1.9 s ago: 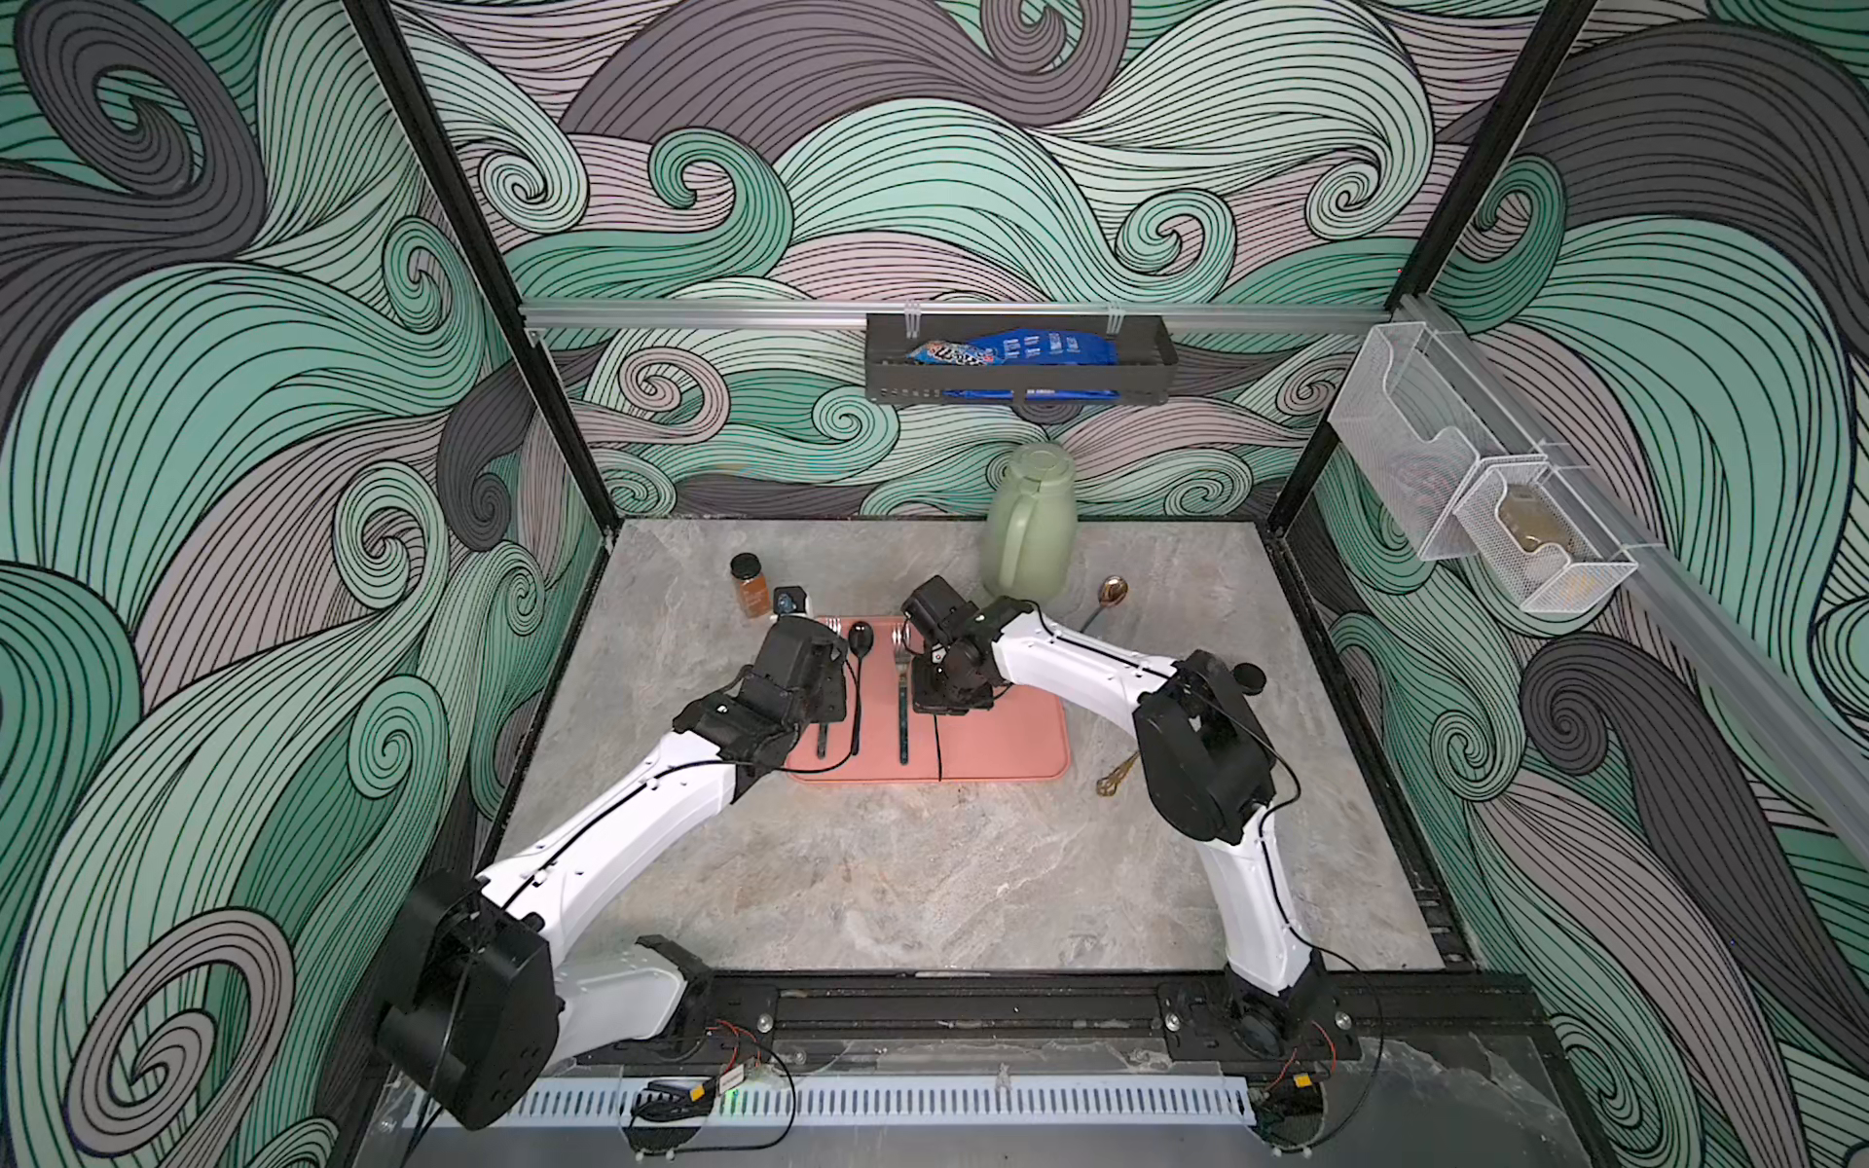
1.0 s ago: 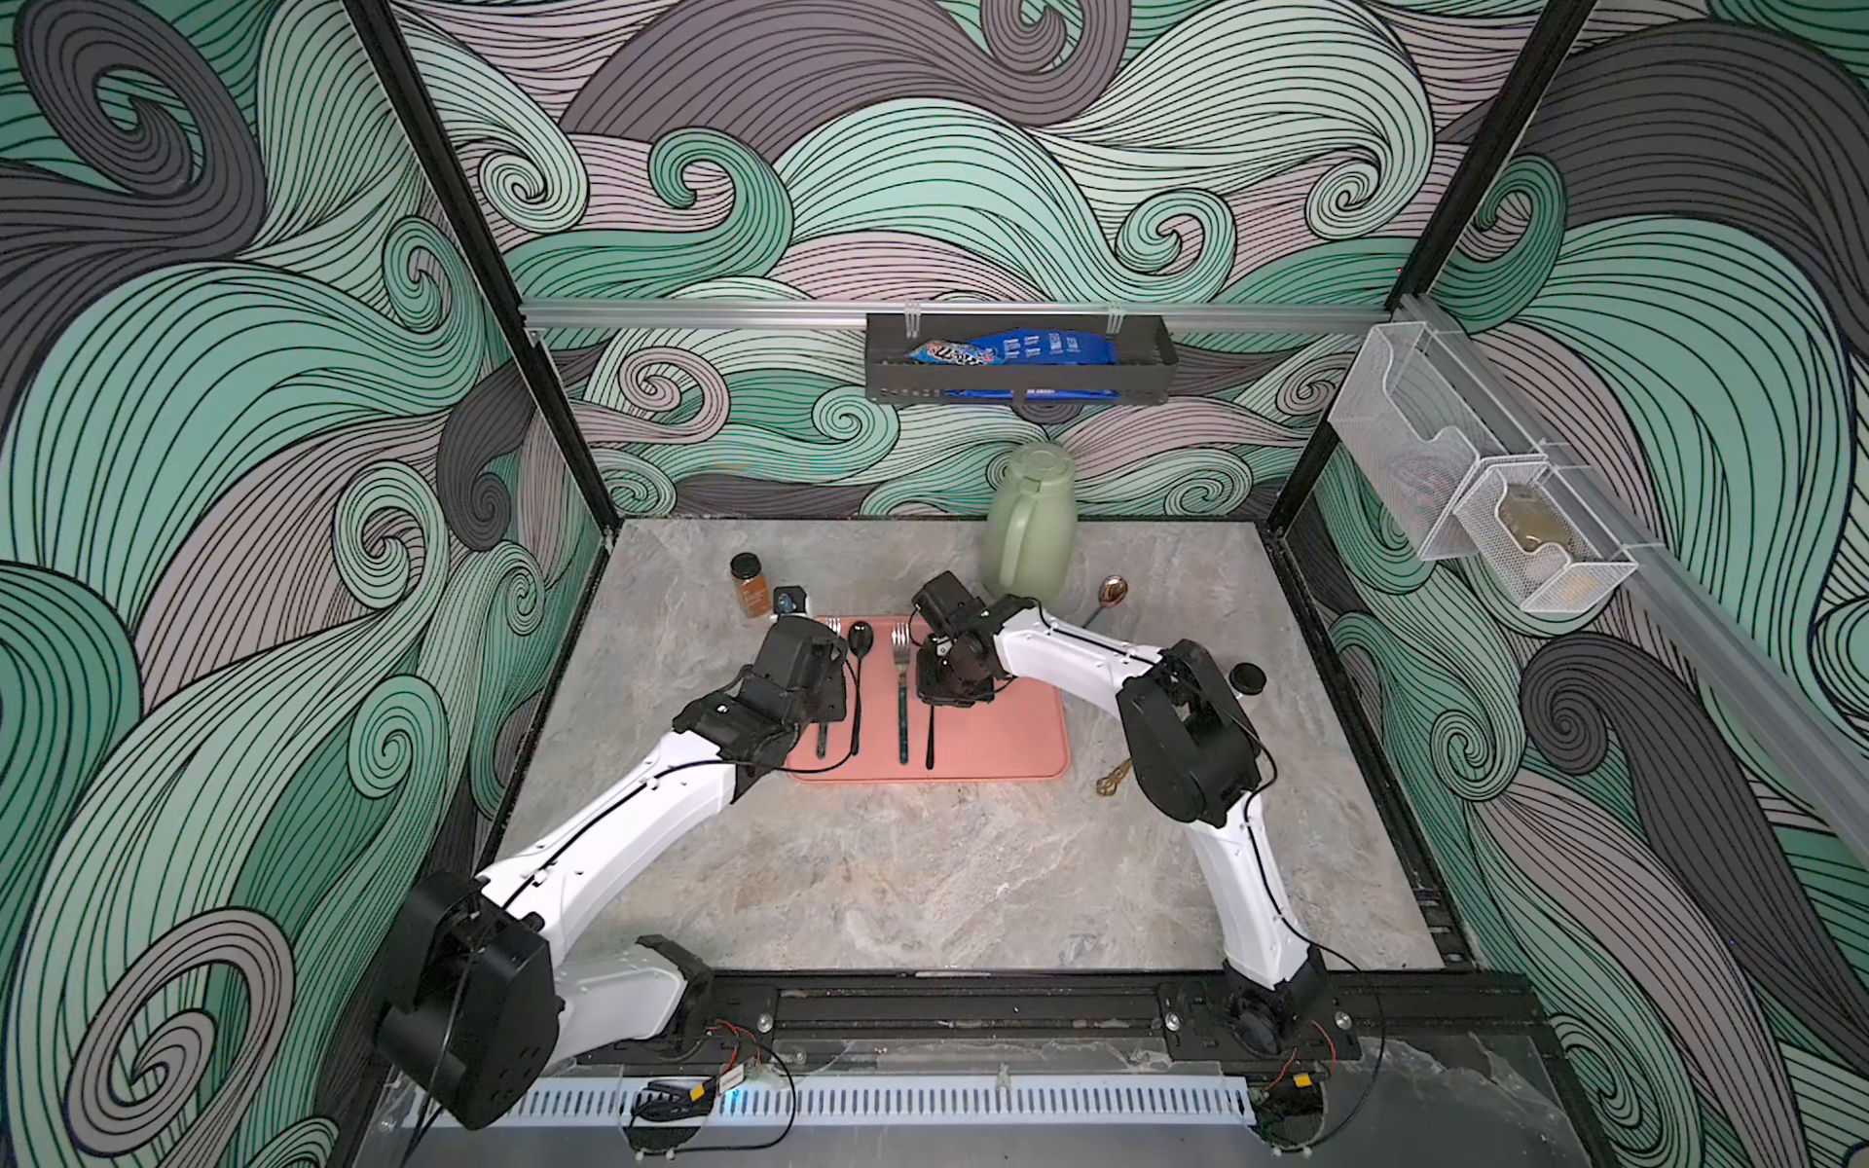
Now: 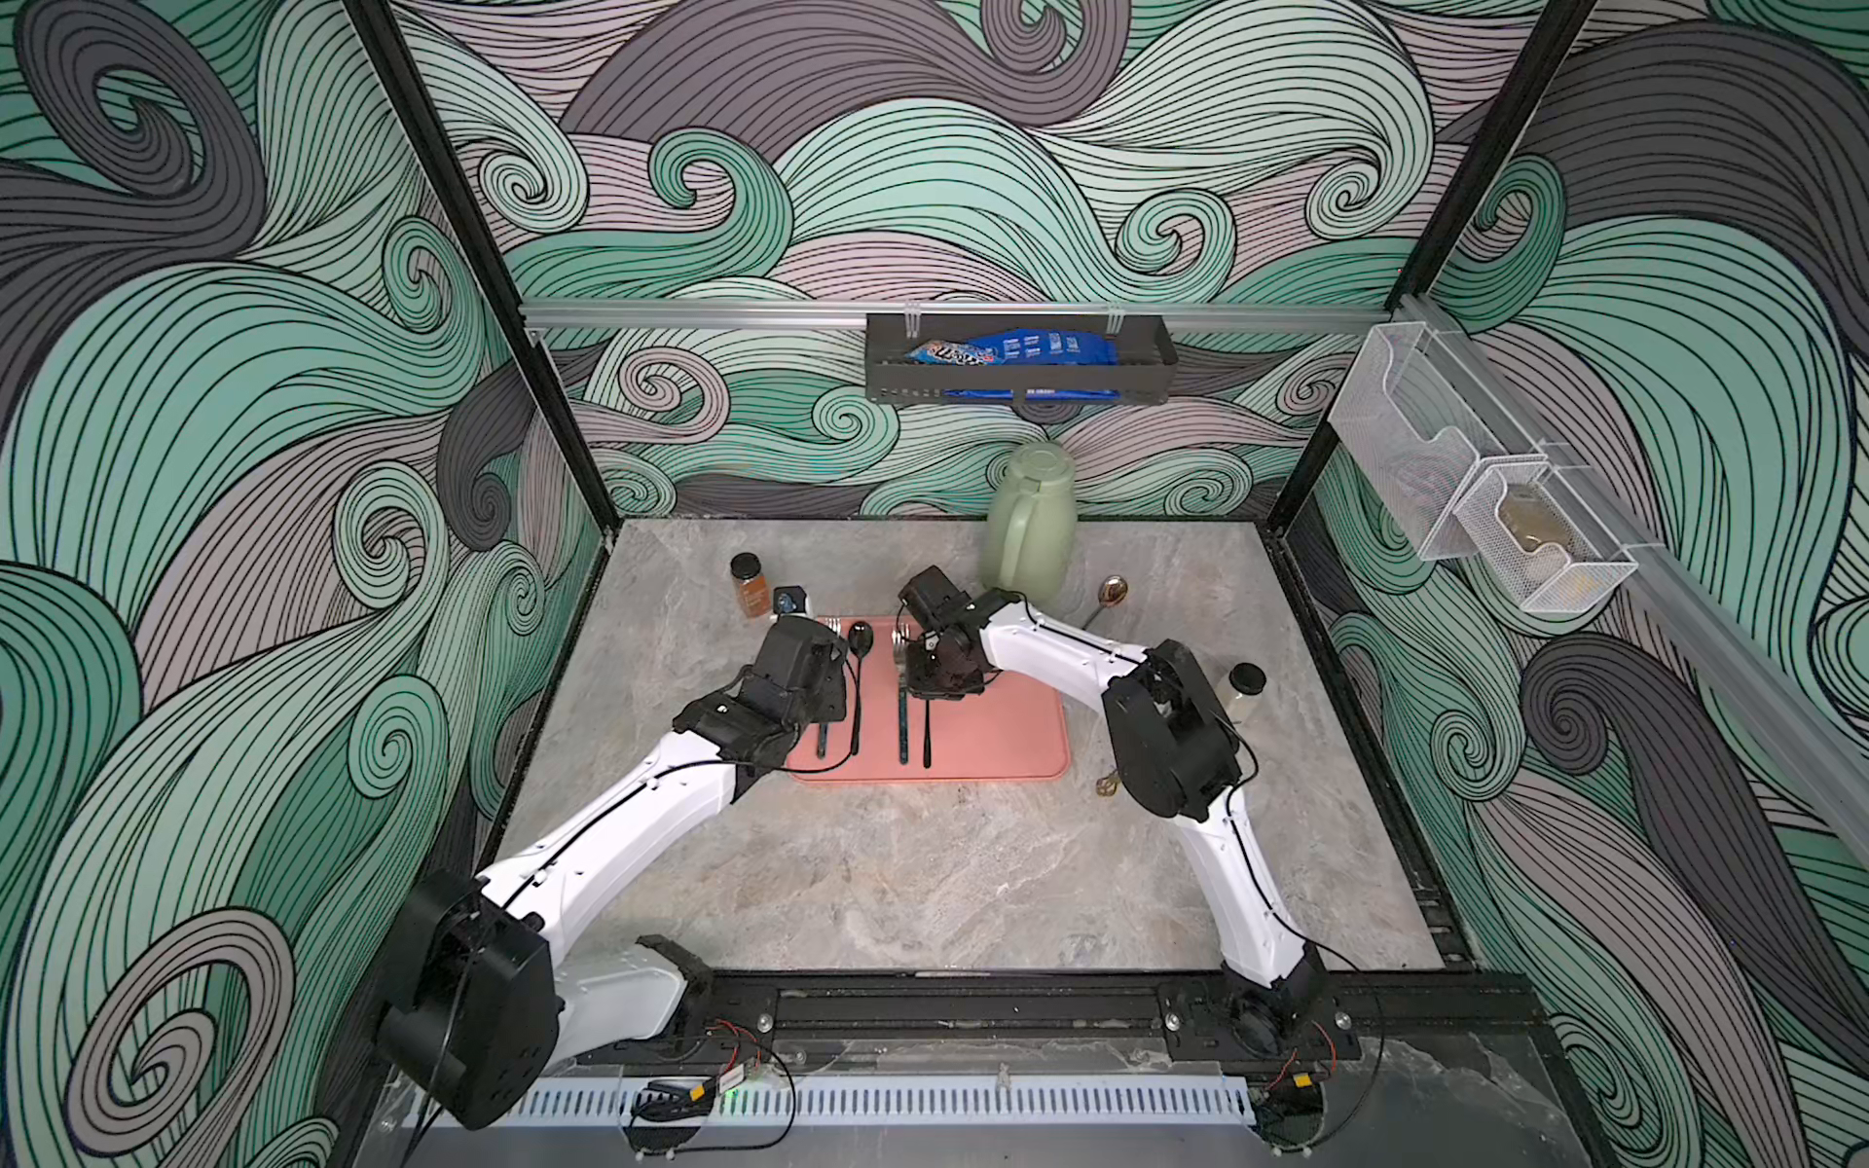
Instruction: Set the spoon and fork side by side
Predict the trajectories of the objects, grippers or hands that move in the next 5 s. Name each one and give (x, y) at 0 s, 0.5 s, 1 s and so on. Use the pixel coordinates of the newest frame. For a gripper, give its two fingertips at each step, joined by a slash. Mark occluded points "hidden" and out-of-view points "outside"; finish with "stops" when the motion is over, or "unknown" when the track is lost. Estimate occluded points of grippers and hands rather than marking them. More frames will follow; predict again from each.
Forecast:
gold fork: (1145, 745) (1145, 745) (1145, 745) (1145, 745) (1145, 745) (1145, 745) (1143, 743) (1129, 729) (1092, 696) (1048, 671) (986, 684)
robot's left gripper: (806, 672)/(826, 670) (813, 677)/(833, 676) (911, 670)/(934, 675) (1077, 714)/(1097, 726) (1142, 752)/(1157, 767) (1143, 762)/(1158, 778) (1147, 743)/(1163, 760) (1143, 742)/(1144, 742) (1146, 726)/(1148, 726) (1034, 648)/(1035, 649) (978, 675)/(980, 675)
robot's right gripper: (926, 687)/(934, 687) (927, 661)/(944, 661) (1023, 623)/(1045, 626) (1181, 643)/(1208, 652) (1244, 649)/(1273, 663) (1260, 647)/(1291, 662) (1256, 643)/(1286, 657) (1254, 642)/(1284, 656) (1254, 642)/(1283, 656) (1239, 639)/(1267, 653) (1220, 648)/(1247, 660)

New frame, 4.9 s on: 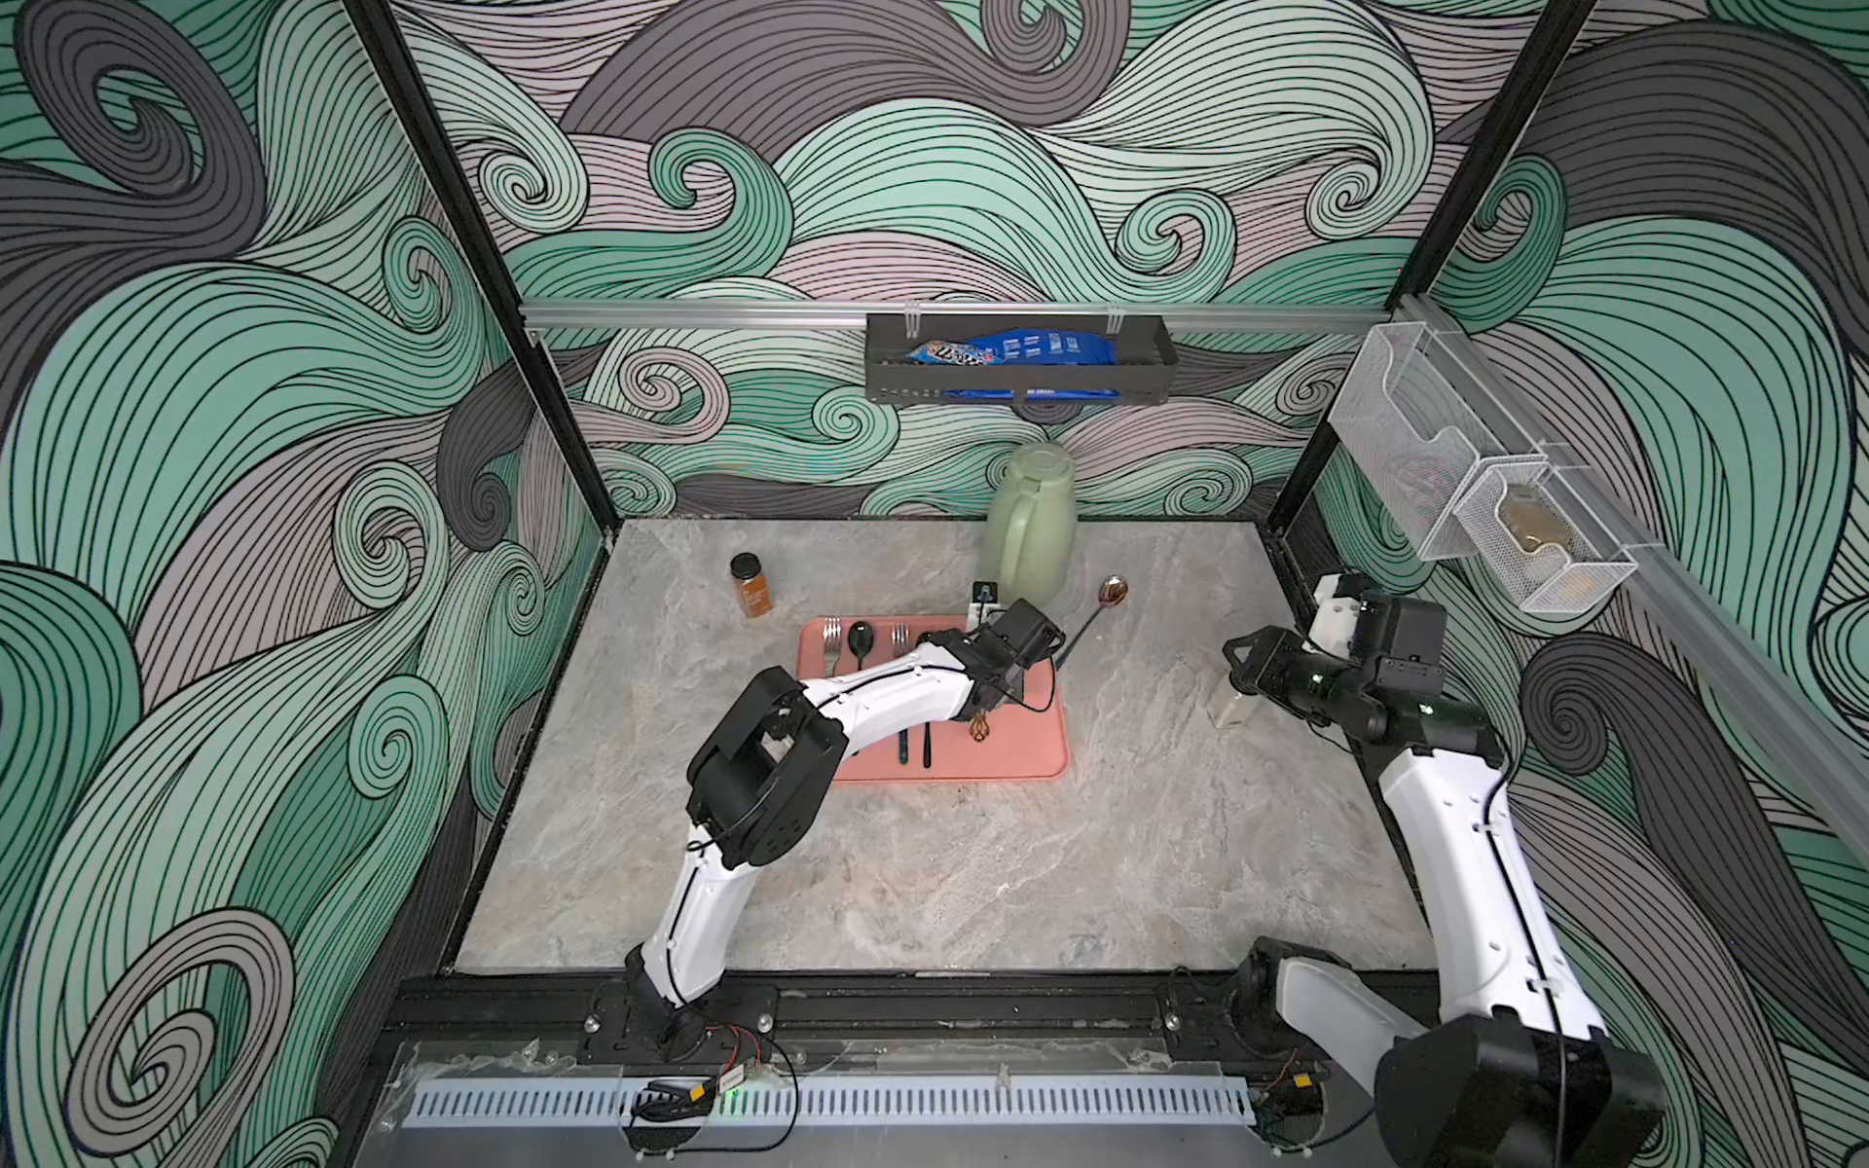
copper spoon with dark handle: (1089, 622) (1089, 622) (1089, 622) (1089, 622) (1089, 622) (1087, 623) (1087, 628) (1122, 645) (1086, 675) (1016, 695) (1013, 710)
robot's left gripper: (981, 671)/(983, 671) (973, 701)/(974, 701) (968, 704)/(984, 704) (911, 638)/(934, 636) (865, 654)/(889, 655) (862, 656)/(885, 657) (863, 654)/(886, 654) (864, 661)/(888, 662) (857, 673)/(881, 674) stops
robot's right gripper: (1227, 645)/(1254, 658) (1196, 653)/(1221, 665) (1169, 657)/(1194, 668) (1109, 631)/(1133, 642) (1080, 619)/(1103, 628) (1071, 618)/(1092, 624) (1091, 624)/(1094, 625) (1144, 650)/(1146, 650) (1088, 675)/(1089, 675) (1027, 685)/(1028, 685) (1020, 698)/(1032, 700)

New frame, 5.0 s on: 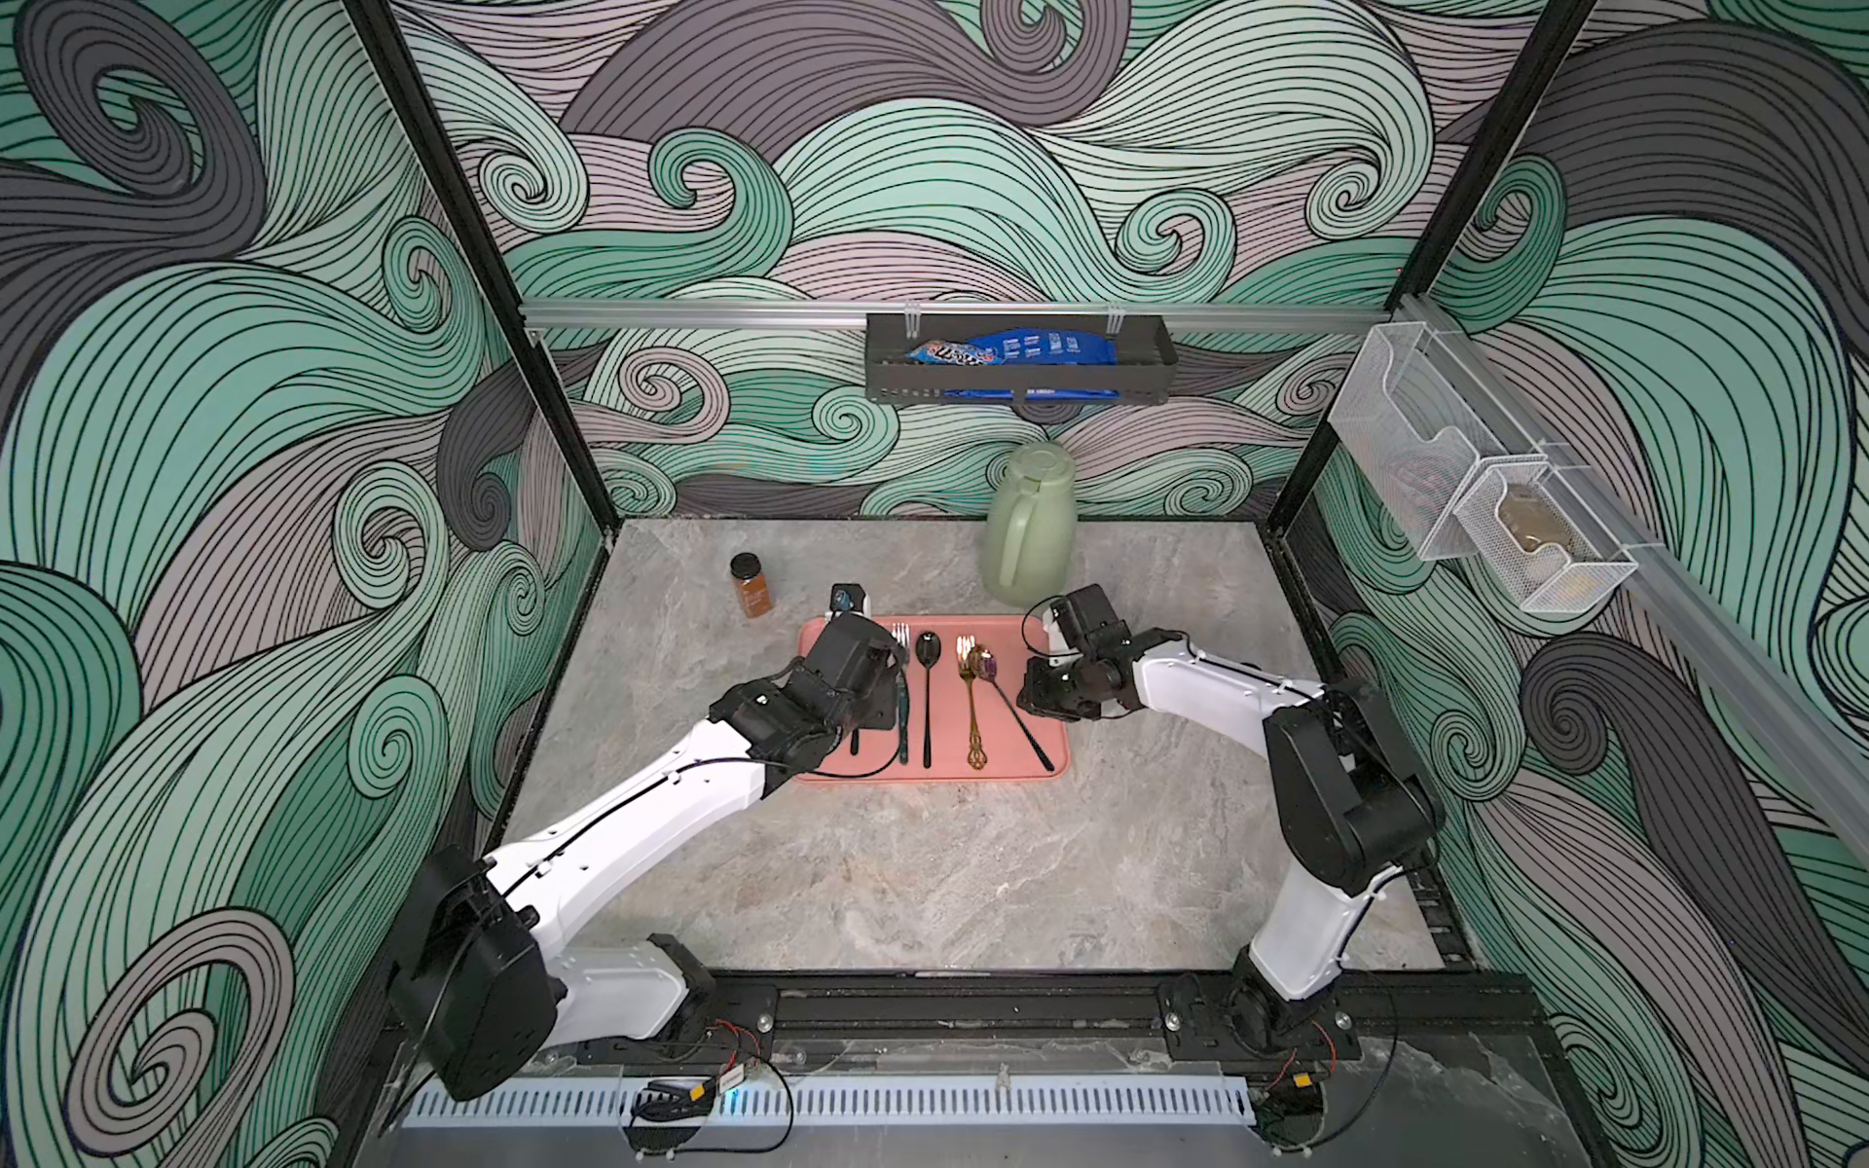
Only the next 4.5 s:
robot's left gripper: (858, 676)/(882, 677) (858, 677)/(882, 678) (858, 677)/(882, 678) (856, 678)/(881, 679) (852, 682)/(877, 683) (837, 676)/(862, 676) (733, 672)/(781, 671) (676, 690)/(732, 683) (691, 684)/(749, 680) (687, 674)/(756, 670)
robot's right gripper: (1020, 698)/(1032, 700) (999, 698)/(1017, 697) (1006, 693)/(1012, 693) (1001, 681)/(1006, 682) (1000, 675)/(1006, 676) (998, 664)/(1023, 666) (1081, 627)/(1149, 627) (1159, 694)/(1232, 693) (1153, 664)/(1225, 661) (1144, 657)/(1215, 650)

